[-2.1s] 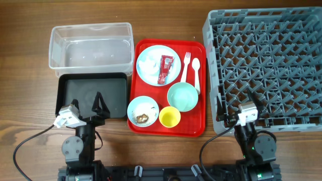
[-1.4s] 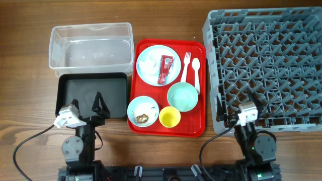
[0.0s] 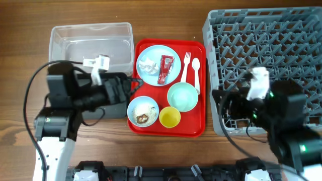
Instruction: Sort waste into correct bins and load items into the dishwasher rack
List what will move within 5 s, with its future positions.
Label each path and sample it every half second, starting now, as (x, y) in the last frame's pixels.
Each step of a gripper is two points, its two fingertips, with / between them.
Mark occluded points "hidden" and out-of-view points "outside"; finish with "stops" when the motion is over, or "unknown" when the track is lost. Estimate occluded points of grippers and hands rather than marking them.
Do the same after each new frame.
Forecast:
yellow cup: (170, 117) (170, 117) (169, 98) (164, 99) (182, 93) (233, 99) (229, 100) stops
light blue bowl: (143, 111) (143, 111) (143, 111) (143, 111) (143, 111) (143, 111) (143, 111) (138, 108) (118, 97) (115, 87) (112, 90)
brown food scrap: (142, 119) hidden (142, 119) (142, 119) (142, 119) (142, 119) (142, 119) (137, 115) (115, 102) (103, 102) (103, 102)
white rice: (144, 114) hidden (144, 114) (144, 114) (144, 114) (144, 114) (144, 114) (138, 111) (116, 101) (105, 100) (107, 97)
robot's left gripper: (131, 86)/(143, 83) (154, 112)/(167, 114) (159, 99)/(159, 99) (159, 98)/(159, 98) (159, 95)/(159, 97) (159, 95)/(160, 97) (151, 106)/(167, 106) (158, 109)/(159, 109) (138, 93)/(138, 93) (113, 80)/(113, 80) (109, 81)/(109, 81)
robot's right gripper: (213, 92)/(240, 88) (211, 92)/(235, 89) (203, 94)/(221, 86) (166, 109)/(170, 93) (187, 101)/(196, 89) (235, 97)/(252, 101) (220, 77)/(247, 77) (216, 83)/(241, 82) stops

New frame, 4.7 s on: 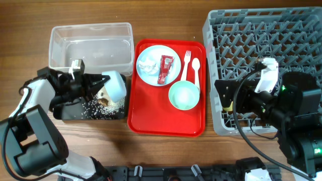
light blue bowl: (114, 86) (111, 93) (130, 103) (145, 111) stops
crumpled white napkin: (148, 65) (148, 65) hidden hidden hidden (86, 50) stops
red wrapper: (165, 69) (165, 69) (165, 69) (165, 69) (165, 69) (165, 69) (156, 52) (130, 42) (104, 53) stops
robot's left gripper: (110, 78)/(110, 78) (109, 86)/(109, 86) (156, 107)/(156, 107) (143, 65)/(161, 64) (148, 60)/(148, 60) (140, 50)/(163, 51) (165, 71)/(165, 71) (107, 47)/(119, 45) (143, 78)/(161, 80) (140, 83)/(163, 82) (146, 93)/(165, 93)

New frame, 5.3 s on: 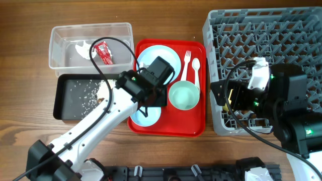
light blue bowl: (145, 111) (145, 111) (145, 111) (145, 111) (145, 111) (145, 111) (169, 99) (266, 48) hidden (235, 62) (235, 62)
green bowl: (184, 95) (184, 95) (184, 95) (184, 95) (184, 95) (184, 95) (184, 95) (184, 95) (184, 96) (183, 98) (181, 101)
robot's left gripper: (143, 99)/(161, 99) (120, 84)/(149, 79) (69, 73)/(98, 59) (80, 93)/(108, 93) (89, 96)/(114, 96) stops
robot's right gripper: (212, 86)/(237, 86) (210, 85)/(235, 86) (200, 80)/(224, 83) (194, 67)/(217, 70) (194, 66)/(217, 70) (145, 109)/(163, 97) (187, 86)/(188, 86) (274, 50)/(274, 50) (240, 62)/(254, 60) (190, 78)/(201, 75) (187, 80)/(195, 77)

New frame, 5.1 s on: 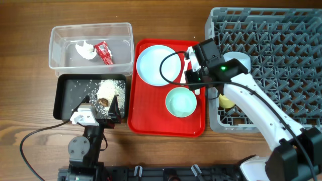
green bowl: (181, 102) (187, 90) (242, 67) (308, 60) (300, 65) (286, 73) (276, 79) stops
white plastic spoon: (197, 75) hidden (197, 75) (197, 75) (197, 75) (197, 75) (196, 75) hidden hidden hidden (215, 45)
robot's right gripper: (187, 80)/(196, 76) (191, 95)/(191, 94) (284, 58)/(284, 58) (314, 60)/(314, 60) (305, 57)/(306, 57) (201, 59)/(214, 53) (193, 78)/(201, 77) (198, 71)/(199, 71) (217, 34)/(227, 33) (179, 63)/(190, 62) (184, 66)/(189, 65)

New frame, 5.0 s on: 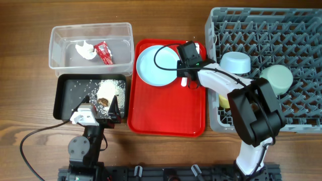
light blue plate: (158, 65) (158, 65) (158, 65) (162, 68) (202, 54) (260, 30) (269, 33) (277, 34) (277, 34) (277, 34) (285, 30)
white plastic fork: (186, 68) (199, 56) (212, 45) (215, 42) (215, 42) (215, 42) (215, 42) hidden (215, 42) stops
robot's right gripper: (184, 66)/(189, 65) (218, 33)/(219, 33) (189, 47)/(203, 42) (180, 72)/(181, 72) (212, 52)/(213, 52) (301, 21)/(301, 21) (273, 21)/(286, 18) (234, 31)/(253, 27) (285, 47)/(296, 55) (281, 48)/(286, 54) (303, 39)/(303, 39)

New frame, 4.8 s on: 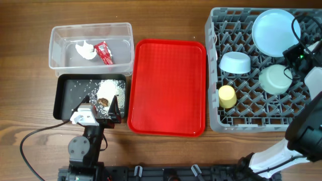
light blue plate: (276, 33) (298, 27) (288, 30) (273, 37) (270, 40) stops
robot's right gripper: (288, 47)/(288, 47) outside (313, 28)/(313, 28) (282, 24)/(286, 24) (210, 54)/(239, 41) (224, 96)/(257, 81) (223, 100)/(253, 92) (214, 95)/(241, 89) stops

